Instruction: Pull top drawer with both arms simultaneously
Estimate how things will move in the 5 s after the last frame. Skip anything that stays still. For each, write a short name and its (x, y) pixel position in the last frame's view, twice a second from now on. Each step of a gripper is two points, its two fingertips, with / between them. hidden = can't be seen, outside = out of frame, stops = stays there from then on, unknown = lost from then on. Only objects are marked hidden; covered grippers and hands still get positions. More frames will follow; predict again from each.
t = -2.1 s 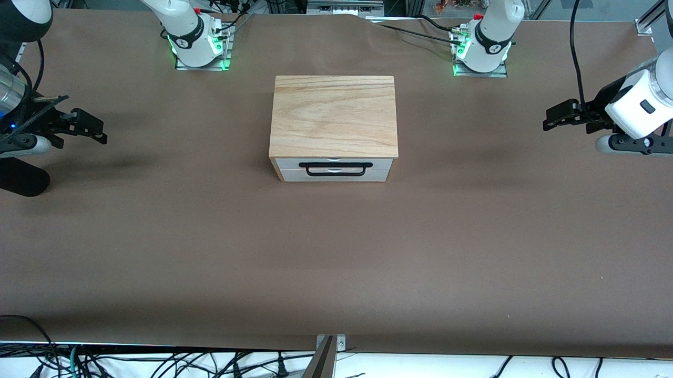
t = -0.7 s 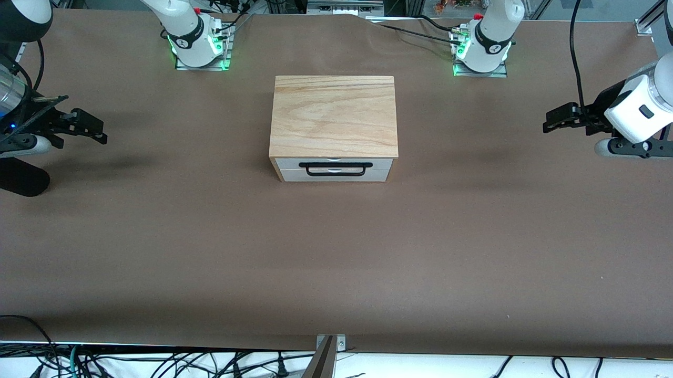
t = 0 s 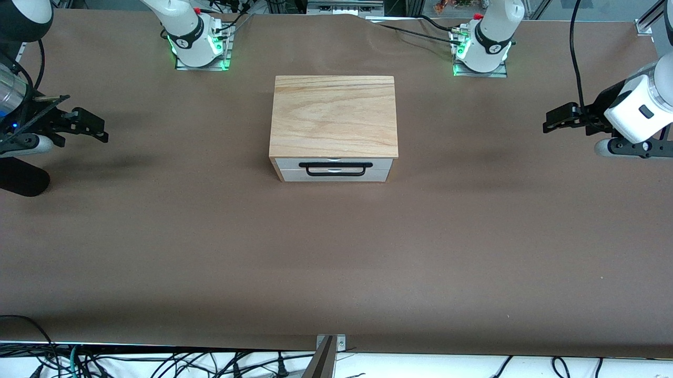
white-fronted wooden drawer with black handle: (334, 130) (334, 130) (334, 130) (334, 130) (334, 130) (334, 130) (334, 130) (334, 130) (334, 130) (334, 133) (333, 148)
robot's left gripper: (545, 128)/(585, 130) (545, 128)/(584, 131) (507, 143)/(542, 148) (436, 169)/(461, 174) (383, 180)/(399, 191) (372, 179)/(380, 192) (362, 171)/(366, 185) (355, 169)/(358, 177) (354, 170)/(355, 174) (354, 172)/(355, 176) (354, 190)/(354, 193)
robot's right gripper: (66, 142)/(105, 139) (94, 137)/(129, 131) (156, 149)/(181, 142) (212, 167)/(226, 161) (268, 178)/(274, 168) (290, 183)/(291, 171) (305, 176)/(305, 166) (314, 171)/(314, 167) (314, 171)/(314, 169) (314, 173)/(314, 170) (312, 189)/(313, 187)

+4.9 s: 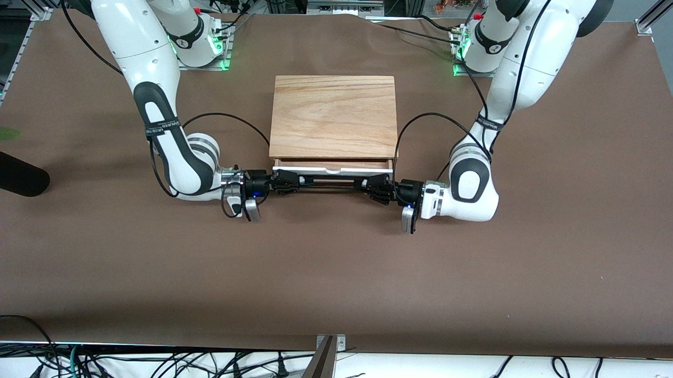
white-fronted wooden drawer with black handle: (333, 142) (333, 162) (333, 177) stops
robot's left gripper: (354, 183)/(355, 187) (354, 207)/(355, 210) (355, 221)/(356, 224) (354, 225)/(355, 227) (369, 244)/(372, 249) (371, 242)/(377, 251) (381, 242)/(389, 252) (426, 228)/(439, 245) (485, 219)/(511, 243) (568, 208)/(607, 231) (588, 161)/(631, 171)
robot's right gripper: (313, 183)/(313, 181) (312, 207)/(313, 205) (312, 220)/(313, 218) (311, 223)/(311, 221) (312, 223)/(313, 220) (301, 223)/(307, 213) (272, 224)/(285, 212) (212, 215)/(235, 200) (117, 176)/(151, 163) (90, 142)/(128, 135) (74, 130)/(113, 130)

